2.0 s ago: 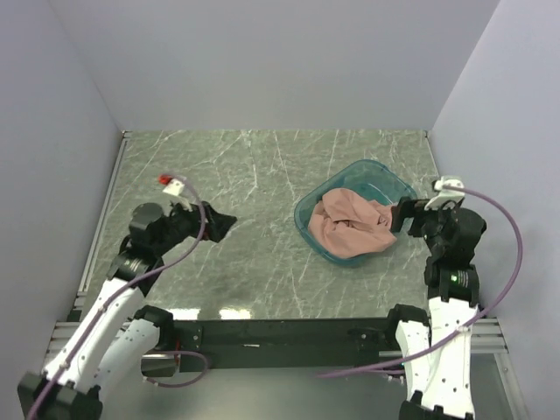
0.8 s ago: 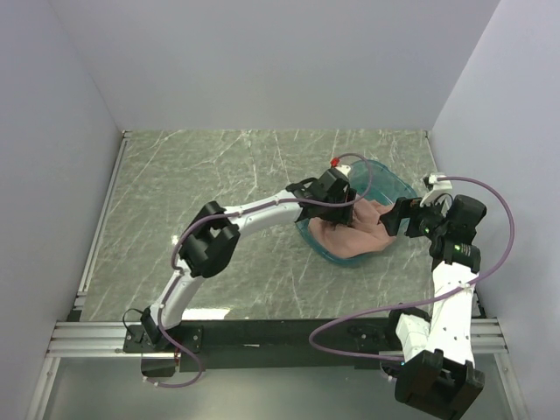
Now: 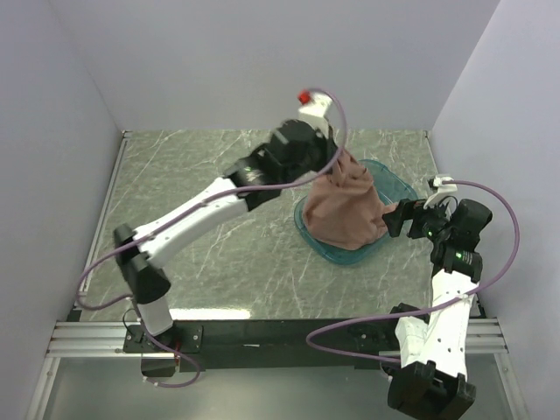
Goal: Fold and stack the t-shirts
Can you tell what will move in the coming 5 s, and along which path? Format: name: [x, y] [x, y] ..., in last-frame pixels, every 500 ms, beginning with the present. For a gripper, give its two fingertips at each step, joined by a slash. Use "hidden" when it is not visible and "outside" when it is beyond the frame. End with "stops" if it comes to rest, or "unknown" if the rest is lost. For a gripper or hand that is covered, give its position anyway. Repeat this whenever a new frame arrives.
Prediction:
pink printed t-shirt: [347, 205] [303, 151] [241, 120] [233, 155] [240, 202] [244, 232] stops
teal plastic bin: [355, 212] [355, 212] [355, 212] [355, 212] [355, 212] [355, 212] [356, 212] [363, 217] [366, 218] [330, 187] [262, 143]
robot's left gripper: [340, 151]/[340, 151] [290, 64]/[290, 64] [211, 14]/[211, 14] [233, 71]/[233, 71] [207, 174]/[239, 171] [212, 207]/[241, 214] [293, 182]/[309, 190] [319, 196]/[327, 201] [322, 198]/[328, 202] [321, 202]/[323, 203] [215, 141]/[218, 141]
robot's right gripper: [384, 215]/[411, 211] [385, 214]/[412, 210] [384, 215]/[410, 211] [383, 216]/[409, 212] [379, 222]/[404, 215] [349, 231]/[366, 215] [377, 222]/[400, 215] [377, 221]/[400, 213] [379, 220]/[402, 213] stops

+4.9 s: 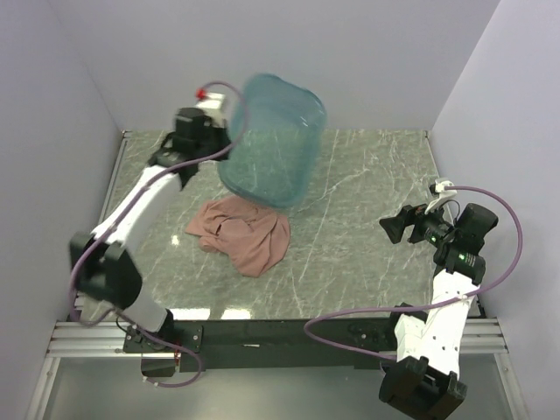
teal plastic bin: [272, 141] [197, 155] [161, 167] [152, 171] [151, 171] [152, 171] [136, 173] stops
robot's left gripper: [230, 145]/[233, 146] [137, 164]/[140, 164] [102, 150]/[134, 142] [178, 173]/[203, 175] [200, 206]/[221, 208] [212, 176]/[215, 175] [189, 191]/[214, 188] [200, 184]/[224, 187] [228, 208]/[243, 214] [239, 217]/[239, 217] [232, 206]/[232, 206]
robot's right gripper: [381, 219]/[405, 212] [381, 219]/[404, 212] [380, 220]/[403, 212] [348, 240]/[362, 223] [286, 245]/[289, 227] [288, 242]/[293, 227] [291, 243]/[296, 228] [284, 250]/[288, 234] [291, 241]/[297, 229] [291, 237]/[297, 227] [281, 236]/[290, 230]

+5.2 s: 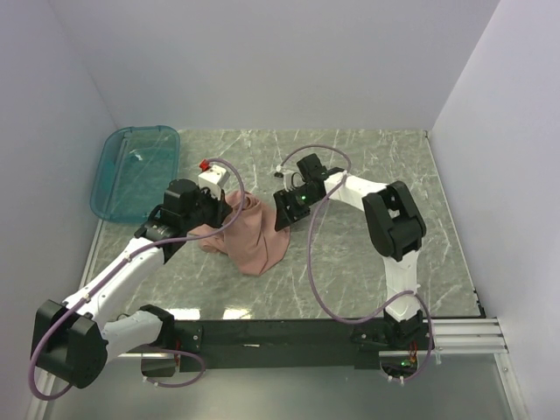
pink printed t-shirt: [246, 231] [275, 215] [338, 182] [339, 218] [331, 209] [323, 211] [303, 213] stops
robot's left gripper: [232, 208]/[232, 208] [229, 207]/[229, 207] [240, 186]/[240, 186] [241, 192]/[241, 192] [244, 197]/[244, 197] [240, 188]/[240, 188] [215, 188]/[231, 178] [252, 232]/[268, 232] [264, 233]/[274, 233] [266, 227]/[266, 227] [268, 221]/[268, 221]
robot's right gripper: [275, 230]/[285, 225] [286, 223]/[286, 223] [374, 144]/[374, 144] [416, 158]/[416, 158] [405, 160]/[405, 160] [364, 140]/[364, 140] [348, 194]/[365, 184] [339, 235]/[351, 226] [331, 242]/[343, 232] [335, 246]/[347, 237] [337, 243]/[337, 243]

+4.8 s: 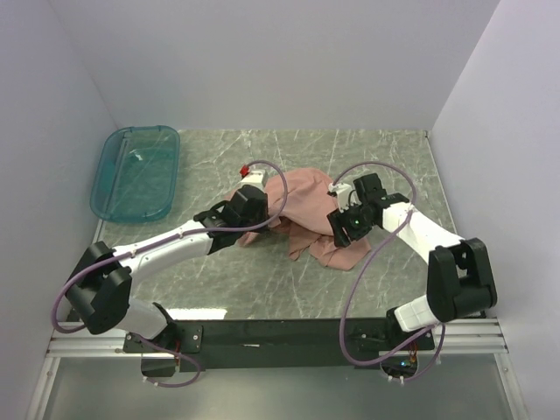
pink printed t-shirt: [302, 214] [306, 213] [323, 211] [314, 222] [301, 237] [298, 238] [297, 238] [297, 238] [297, 238] [276, 236] [276, 236]
robot's left gripper: [268, 218]/[268, 218] [255, 207]/[255, 207] [235, 165]/[235, 165] [228, 145]/[228, 145] [245, 142]/[258, 139] [209, 148]/[234, 144] [213, 241]/[229, 232] [219, 278]/[232, 269] [222, 268]/[222, 268] [189, 258]/[198, 249] [182, 215]/[206, 210]
robot's right gripper: [335, 245]/[347, 237] [351, 217]/[351, 217] [424, 156]/[424, 156] [443, 148]/[443, 148] [372, 150]/[386, 141] [366, 190]/[385, 179] [364, 230]/[379, 221] [369, 259]/[383, 250] [368, 256]/[382, 247] [370, 253]/[385, 243] [366, 247]/[377, 243]

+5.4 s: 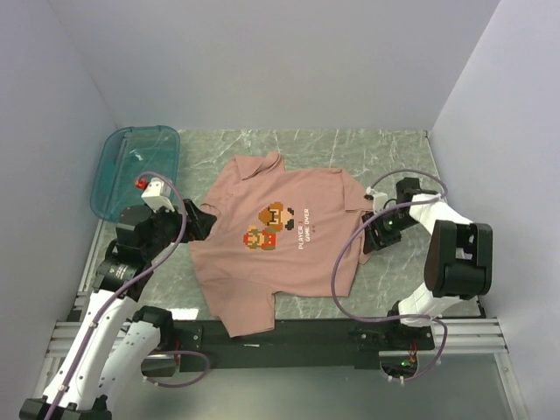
pink printed t-shirt: [276, 236] [279, 236] [277, 235] [275, 234] [274, 234] [274, 234] [277, 234] [288, 237] [295, 240] [302, 241] [304, 242]
robot's right gripper: [364, 252]/[374, 249] [372, 251]/[372, 251] [391, 213]/[403, 207] [365, 255]/[372, 248] [361, 252]/[368, 245] [363, 246]/[368, 240] [379, 254]/[379, 254] [417, 279]/[417, 279] [430, 294]/[430, 294] [392, 249]/[399, 242] [356, 209]/[362, 205]

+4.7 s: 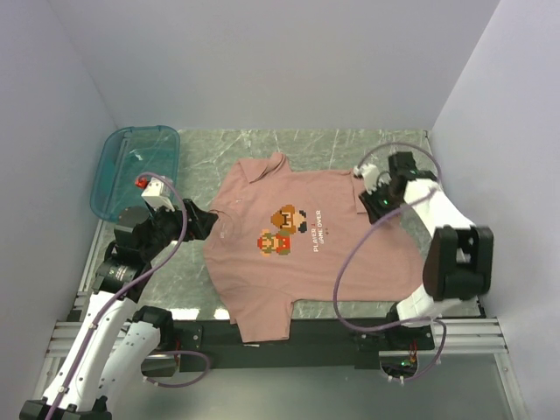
robot's left gripper: [192, 213]/[216, 214] [192, 213]/[216, 214] [192, 213]/[216, 214] [192, 213]/[216, 214] [192, 213]/[216, 214] [217, 202]/[233, 200] [243, 181]/[253, 181] [247, 185]/[252, 183] [249, 181]/[255, 180] [250, 174]/[250, 174] [243, 137]/[243, 137]
robot's right gripper: [371, 223]/[377, 217] [353, 211]/[360, 207] [358, 211]/[358, 211] [383, 184]/[383, 184] [398, 165]/[413, 160] [348, 202]/[358, 194] [351, 209]/[359, 202] [352, 210]/[360, 204] [353, 211]/[360, 205] stops

